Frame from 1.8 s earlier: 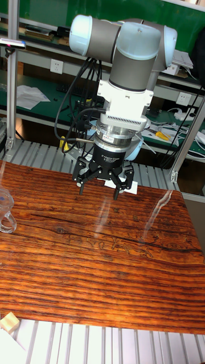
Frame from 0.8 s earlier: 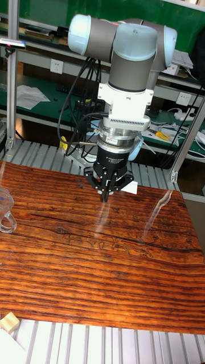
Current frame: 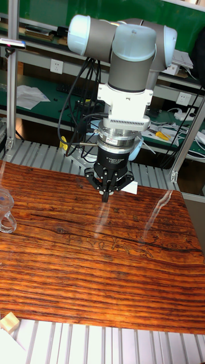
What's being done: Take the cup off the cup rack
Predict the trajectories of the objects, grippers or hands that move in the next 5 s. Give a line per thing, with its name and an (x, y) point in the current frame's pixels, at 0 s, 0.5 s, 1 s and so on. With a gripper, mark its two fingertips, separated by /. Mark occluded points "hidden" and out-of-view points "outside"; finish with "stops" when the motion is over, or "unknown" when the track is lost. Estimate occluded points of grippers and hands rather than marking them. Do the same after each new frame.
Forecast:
black two-finger gripper: (103, 202)/(106, 202) (103, 202)/(106, 202) (103, 202)/(106, 202) (103, 202)/(106, 202) (103, 202)/(106, 202) (103, 202)/(106, 202) (103, 202)/(106, 202) (103, 202)/(106, 202) (103, 202)/(106, 202) (102, 199)/(105, 199) (103, 195)/(105, 195)

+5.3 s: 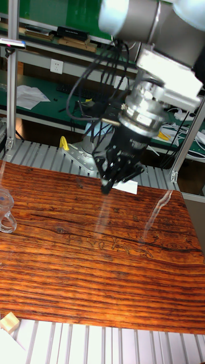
black two-finger gripper: (104, 193)/(106, 193) (83, 207)/(85, 207) (67, 204)/(68, 204) (50, 200)/(52, 200) (42, 199)/(44, 199) (41, 200)/(43, 199) (40, 200)/(42, 200) (41, 200)/(43, 199) (40, 199)/(41, 198) (38, 198)/(40, 197) (38, 197)/(39, 197)

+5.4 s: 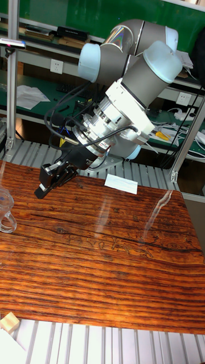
black two-finger gripper: (37, 196)/(39, 196) (38, 197)/(39, 196) (38, 198)/(40, 198) (37, 199)/(39, 199) (37, 198)/(38, 198) (37, 198)/(38, 198) (35, 199)/(37, 198) (39, 194)/(40, 194) (40, 192)/(42, 191) (38, 189)/(40, 188) (37, 186)/(38, 186)

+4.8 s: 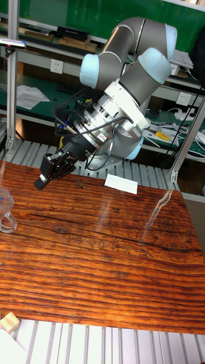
black two-finger gripper: (37, 187)/(38, 187) (36, 184)/(38, 184) (36, 182)/(38, 182) (39, 186)/(41, 186) (39, 193)/(40, 193) (38, 198)/(40, 198) (37, 200)/(39, 200) (41, 201)/(43, 200) (43, 200)/(46, 198) (44, 199)/(50, 194) (45, 198)/(53, 191)

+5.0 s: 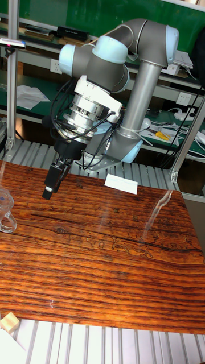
black two-finger gripper: (45, 198)/(53, 191) (46, 196)/(57, 188) (45, 195)/(56, 187) (42, 196)/(54, 187) (40, 197)/(53, 187) (25, 196)/(38, 187) (10, 193)/(23, 182) (7, 192)/(19, 181) (7, 192)/(18, 181) (7, 193)/(18, 181) (7, 193)/(19, 182)

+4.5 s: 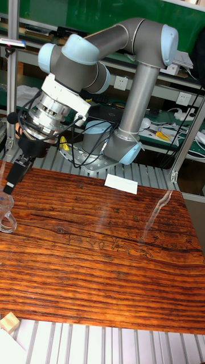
black two-finger gripper: (7, 193)/(18, 181) (7, 193)/(19, 182) (7, 194)/(20, 184) (5, 196)/(18, 185) (3, 199)/(15, 187) (1, 201)/(13, 188) (1, 202)/(11, 190) (0, 204)/(10, 192) (0, 205)/(9, 193) stops

